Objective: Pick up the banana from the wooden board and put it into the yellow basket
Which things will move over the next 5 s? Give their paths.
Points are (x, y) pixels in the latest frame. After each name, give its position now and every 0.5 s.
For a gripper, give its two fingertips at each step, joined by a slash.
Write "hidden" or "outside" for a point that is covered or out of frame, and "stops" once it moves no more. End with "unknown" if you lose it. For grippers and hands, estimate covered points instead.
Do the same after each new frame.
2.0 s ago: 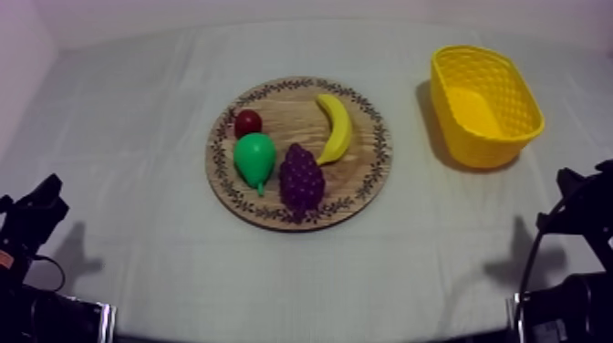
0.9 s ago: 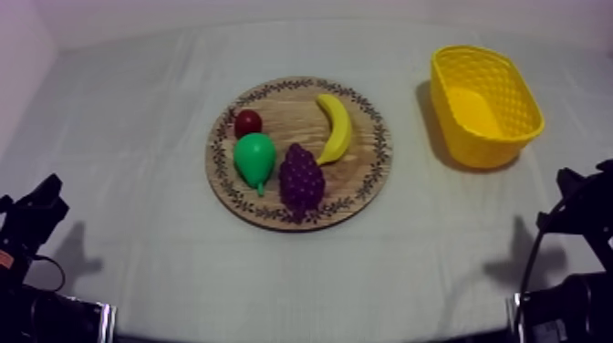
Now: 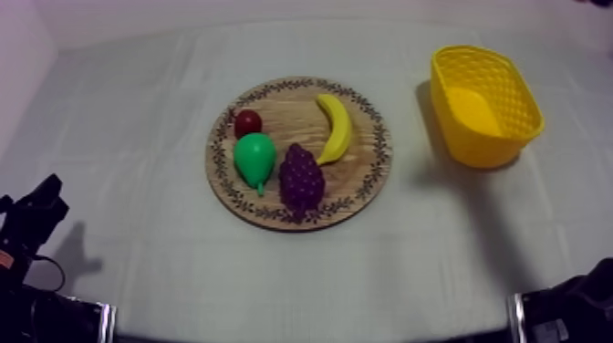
robot's right gripper: outside (343, 28)/(343, 28) (323, 97)/(323, 97) (328, 94)/(328, 94) (315, 88)/(351, 83) (304, 101)/(371, 89) (308, 114)/(369, 102) (312, 132)/(366, 119) (314, 126)/(358, 115) (323, 123)/(351, 114) (328, 127)/(345, 121)

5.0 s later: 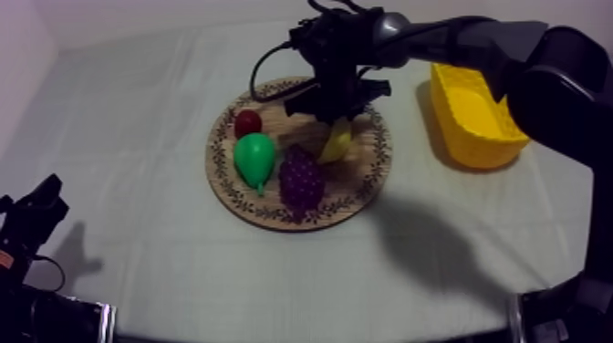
yellow banana: (337, 128) (341, 104) (391, 36) (483, 21) (513, 81) (496, 103) (483, 110) (482, 113) stops
robot's right gripper: (328, 127)/(345, 121) (330, 96)/(349, 90) (378, 27)/(399, 23) (474, 10)/(493, 10) (508, 66)/(526, 67) (491, 92)/(508, 92) (473, 103)/(491, 103) (471, 101)/(498, 101) (473, 102)/(506, 103) (471, 106)/(504, 106) (488, 82)/(527, 88)

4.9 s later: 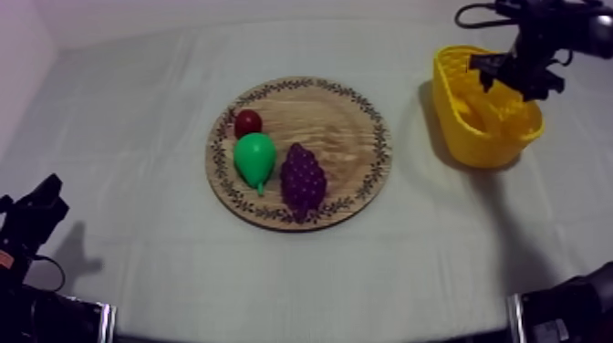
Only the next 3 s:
robot's right gripper: (478, 93)/(521, 98) (548, 48)/(563, 54) (574, 110)/(575, 110) (556, 170)/(557, 170) (550, 179)/(550, 179) stops

